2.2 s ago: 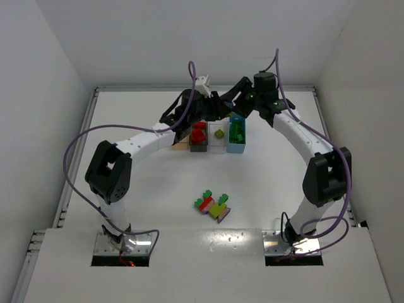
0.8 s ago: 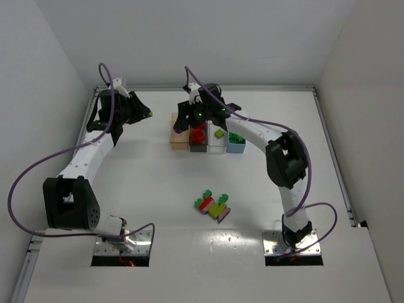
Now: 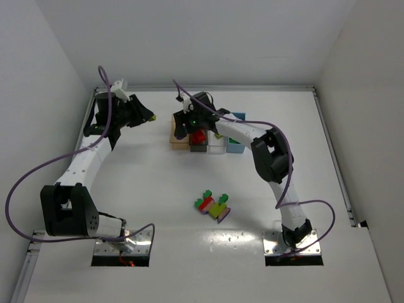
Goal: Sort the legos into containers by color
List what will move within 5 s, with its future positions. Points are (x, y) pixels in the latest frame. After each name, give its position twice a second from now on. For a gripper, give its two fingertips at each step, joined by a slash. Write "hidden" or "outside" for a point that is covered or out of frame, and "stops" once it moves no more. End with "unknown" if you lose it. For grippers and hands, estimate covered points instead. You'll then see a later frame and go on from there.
small lime lego: (152, 117) (156, 117) (196, 114) (219, 122) (217, 125) (213, 127) stops
small green lego: (198, 203) (198, 203) (198, 203) (198, 203) (198, 203) (198, 203) (198, 203) (198, 203) (198, 203) (196, 195) (190, 178)
red, purple and lime lego stack: (209, 206) (209, 206) (209, 206) (209, 206) (209, 206) (209, 206) (209, 206) (209, 206) (209, 206) (206, 200) (198, 185)
long lime lego: (218, 211) (218, 211) (218, 211) (218, 211) (218, 211) (218, 211) (218, 211) (218, 211) (218, 211) (215, 206) (204, 194)
flat purple lego: (223, 215) (223, 215) (223, 215) (223, 215) (223, 215) (223, 215) (223, 215) (223, 215) (223, 215) (219, 211) (207, 199)
robot's left gripper: (146, 115)/(152, 113) (150, 114)/(156, 113) (190, 110)/(196, 110) (217, 119)/(222, 120) (214, 118)/(224, 120) (195, 89)/(205, 93) (156, 134)/(166, 136) (143, 134)/(153, 136) (142, 136)/(152, 138) (141, 137)/(151, 138) (154, 159)/(161, 159)
robot's right gripper: (176, 134)/(186, 128) (173, 124)/(188, 115) (238, 88)/(260, 84) (264, 107)/(286, 106) (260, 112)/(281, 109) (249, 166)/(252, 148) (243, 198)/(232, 182) (230, 199)/(221, 190) (227, 203)/(219, 194) (224, 203)/(220, 199) (210, 183)/(209, 178)

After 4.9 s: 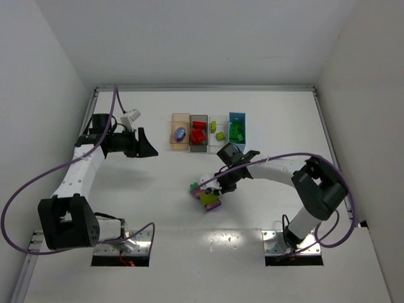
small green lego: hidden hidden hidden hidden hidden (184, 169) (179, 163) (177, 161) hidden hidden hidden
small green lego: (194, 186) (179, 153) (171, 139) (168, 142) (167, 141) (165, 142) (141, 130) (120, 118) (112, 115) stops
small green lego: hidden hidden hidden hidden hidden hidden (144, 126) (132, 120) (124, 116) stops
red, purple and lime lego stack: (203, 193) (184, 164) (175, 150) (171, 153) (170, 152) (168, 153) (146, 140) (126, 129) (119, 125) stops
long lime lego: (210, 200) (187, 174) (177, 161) (174, 164) (171, 164) (167, 166) (149, 152) (130, 141) (123, 137) stops
flat purple lego: (213, 206) (186, 181) (175, 168) (172, 171) (169, 171) (165, 172) (147, 158) (131, 147) (124, 143) stops
robot's left gripper: (150, 152)/(158, 153) (162, 162)/(166, 161) (164, 164)/(168, 163) (164, 163)/(167, 163) (165, 162)/(167, 162) (163, 164)/(165, 163) (150, 156)/(153, 156) (119, 137)/(125, 136) (115, 136)/(121, 135) stops
robot's right gripper: (218, 194)/(216, 190) (197, 172)/(197, 167) (186, 161)/(187, 155) (184, 165)/(185, 159) (182, 164)/(183, 158) (181, 164)/(184, 155) (193, 168)/(197, 157) (174, 167)/(180, 160) (176, 167)/(185, 159) (172, 165)/(182, 157) (175, 160)/(178, 158)

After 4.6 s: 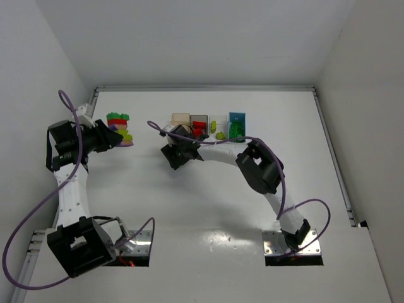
small green lego: (112, 116) (113, 116) (124, 113) (144, 108) (158, 113) (179, 130) (186, 143) (189, 145) (189, 145) (189, 145) (196, 134)
small green lego: (124, 117) (125, 116) (136, 114) (156, 111) (169, 117) (189, 139) (195, 153) (198, 156) stops
red, purple and lime lego stack: (118, 126) (119, 125) (129, 123) (148, 119) (160, 124) (177, 142) (182, 154) (185, 156) stops
long lime lego: (123, 137) (124, 137) (133, 134) (150, 131) (160, 135) (173, 154) (176, 165) (178, 168) stops
flat purple lego: (124, 144) (124, 143) (133, 141) (149, 137) (158, 142) (168, 158) (170, 170) (173, 172) stops
robot's left gripper: (115, 137)/(121, 136) (116, 137)/(122, 136) (124, 134)/(130, 133) (144, 128)/(149, 129) (154, 131)/(159, 133) (168, 146)/(170, 149) (174, 158)/(175, 162) (176, 160)/(176, 164) stops
robot's right gripper: (172, 165)/(182, 158) (174, 163)/(178, 159) (191, 132)/(196, 128) (232, 130)/(237, 128) (226, 128)/(239, 124) (212, 121)/(215, 114) (203, 139)/(200, 134) (196, 149)/(193, 144) (193, 150)/(191, 144) (191, 148)/(189, 144) (190, 145)/(189, 143)

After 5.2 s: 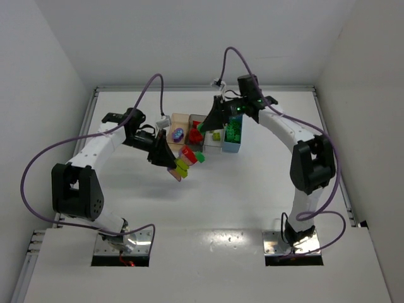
small green lego: (201, 128) (220, 125) (234, 128) (234, 128) hidden hidden hidden hidden hidden hidden (234, 128)
small green lego: (199, 157) (199, 157) (199, 157) (199, 157) (200, 157) (201, 158) (201, 157) (201, 157) (210, 146) (226, 132) (235, 129)
robot's right gripper: (200, 130)/(200, 127) (219, 126)/(221, 124) (232, 129)/(240, 124) (224, 135)/(228, 129) (210, 152)/(208, 147) (206, 158)/(203, 152) (203, 161)/(200, 156) (201, 158)/(200, 156) (208, 147)/(208, 145) (222, 135)/(224, 132) (231, 130)/(235, 127)

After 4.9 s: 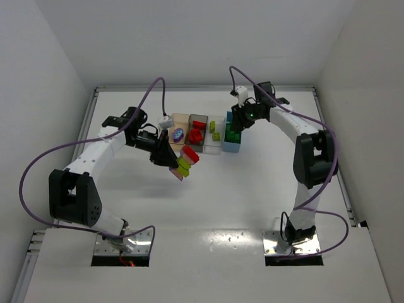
red, purple and lime lego stack: (189, 157) (188, 158) (188, 159) (188, 158) (189, 159) (191, 157) (202, 161) (223, 172) (237, 176) (236, 172) (236, 172)
long lime lego: (182, 170) (182, 170) (181, 172) (181, 172) (182, 172) (181, 174) (181, 176) (179, 170) (177, 159) (177, 158) (178, 151)
flat purple lego: (176, 174) (176, 174) (176, 175) (175, 175) (176, 176) (176, 179) (176, 182) (175, 176) (174, 165) (174, 163) (175, 158)
robot's left gripper: (179, 161)/(179, 166) (178, 162)/(179, 166) (178, 164)/(179, 168) (178, 163)/(178, 168) (179, 164)/(179, 168) (179, 165)/(179, 169) (177, 172)/(178, 177) (173, 164)/(175, 169) (171, 153)/(174, 157) (171, 152)/(174, 155) (169, 146)/(172, 149)
robot's right gripper: (231, 129)/(235, 126) (228, 135)/(238, 128) (218, 129)/(222, 119) (200, 150)/(199, 142) (193, 157)/(190, 149) (191, 155)/(190, 153) (204, 145)/(204, 143) (229, 185)/(229, 180) (236, 173)/(238, 168) (234, 176)/(238, 164) (222, 167)/(228, 153)

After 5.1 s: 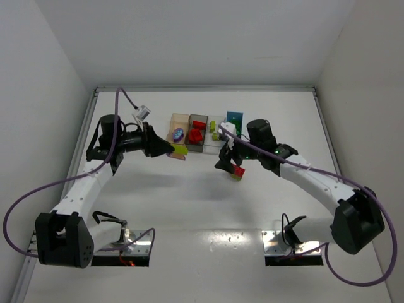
long lime lego: (179, 149) (170, 132) (165, 131) (165, 132) (166, 133) (166, 134) (168, 134) (167, 134) (164, 133) (157, 121) (182, 125)
flat purple lego: (176, 156) (170, 139) (166, 138) (166, 139) (167, 140) (167, 141) (169, 142) (170, 144) (177, 147) hidden (233, 126)
robot's left gripper: (171, 145)/(174, 147) (162, 134)/(164, 131) (156, 134)/(158, 129) (156, 134)/(158, 128) (157, 140)/(159, 134) (159, 139)/(160, 133) (161, 139)/(162, 133) (161, 140)/(162, 134) (157, 137)/(158, 132) (149, 122)/(153, 120) (175, 123)/(180, 123)
robot's right gripper: (215, 165)/(220, 151) (205, 146)/(214, 131) (192, 151)/(199, 134) (180, 160)/(182, 145) (173, 151)/(177, 136) (169, 153)/(171, 139) (166, 146)/(167, 140) (168, 141)/(168, 141) (176, 144)/(177, 144) (206, 123)/(207, 122) (235, 122)/(236, 122)

